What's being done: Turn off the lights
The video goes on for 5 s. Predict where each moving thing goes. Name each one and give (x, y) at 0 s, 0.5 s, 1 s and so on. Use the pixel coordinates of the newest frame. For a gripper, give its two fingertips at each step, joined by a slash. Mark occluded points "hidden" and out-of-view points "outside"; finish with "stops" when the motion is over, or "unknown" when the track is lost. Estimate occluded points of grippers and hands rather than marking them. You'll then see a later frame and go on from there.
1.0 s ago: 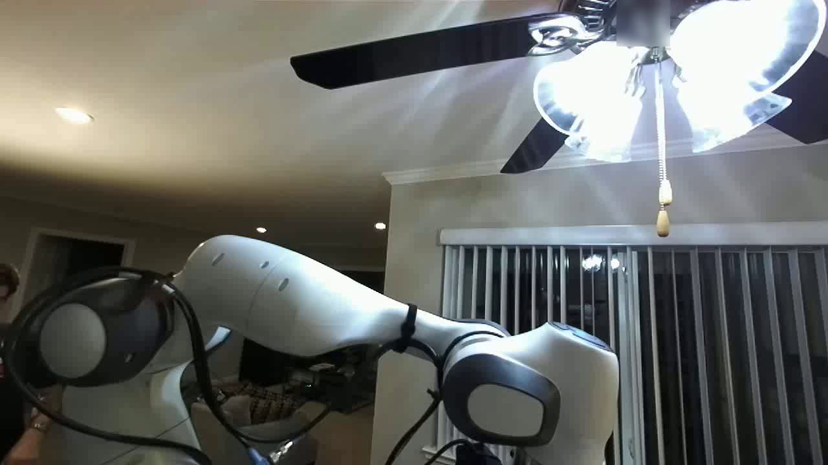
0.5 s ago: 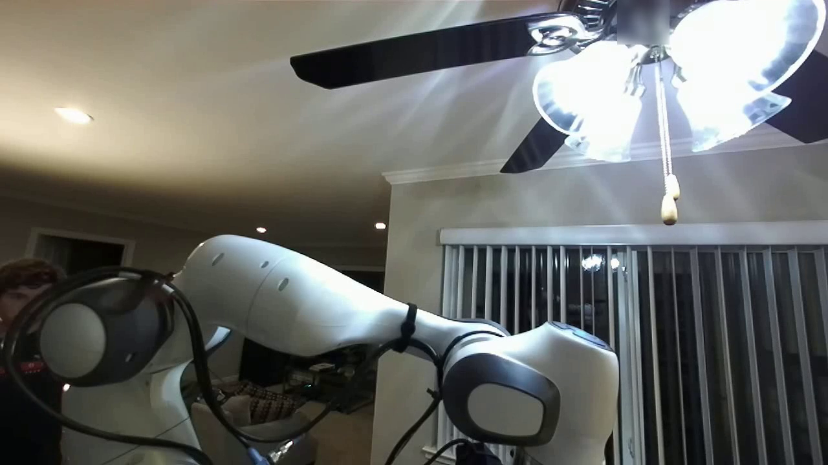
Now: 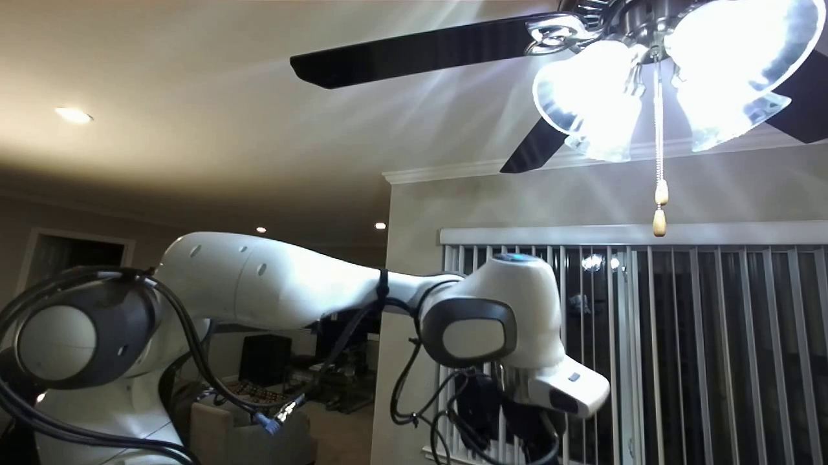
gripper: outside (553, 400)/(533, 372) (620, 349)/(590, 331) (624, 347)/(593, 330) (617, 300)/(591, 286) (601, 256)/(582, 249) (629, 219)/(613, 221) (665, 216)/(650, 221) (710, 220)/(687, 225) (722, 216)/(696, 221) (714, 210)/(688, 214)

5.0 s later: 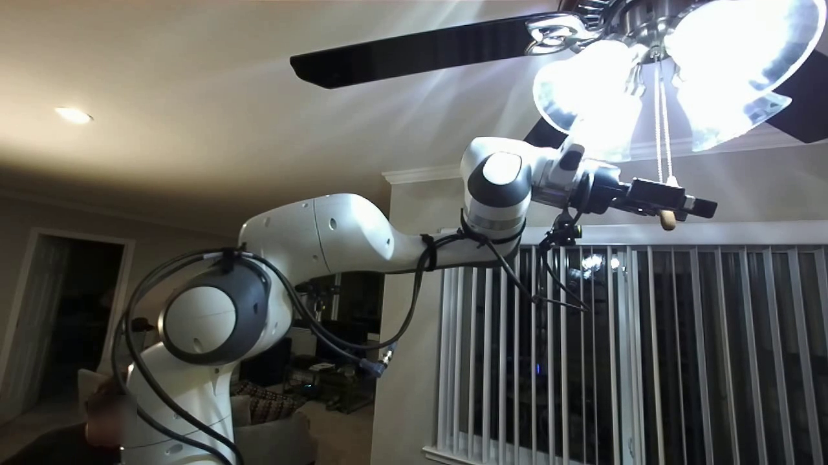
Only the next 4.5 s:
gripper: (714, 210)/(688, 214) (709, 196)/(690, 200) (707, 200)/(701, 202) (708, 202)/(697, 204) (701, 208)/(698, 209) (697, 215)/(694, 215) (698, 219)/(696, 219) (713, 253)/(697, 252) (704, 305)/(683, 306) (685, 435)/(665, 416)

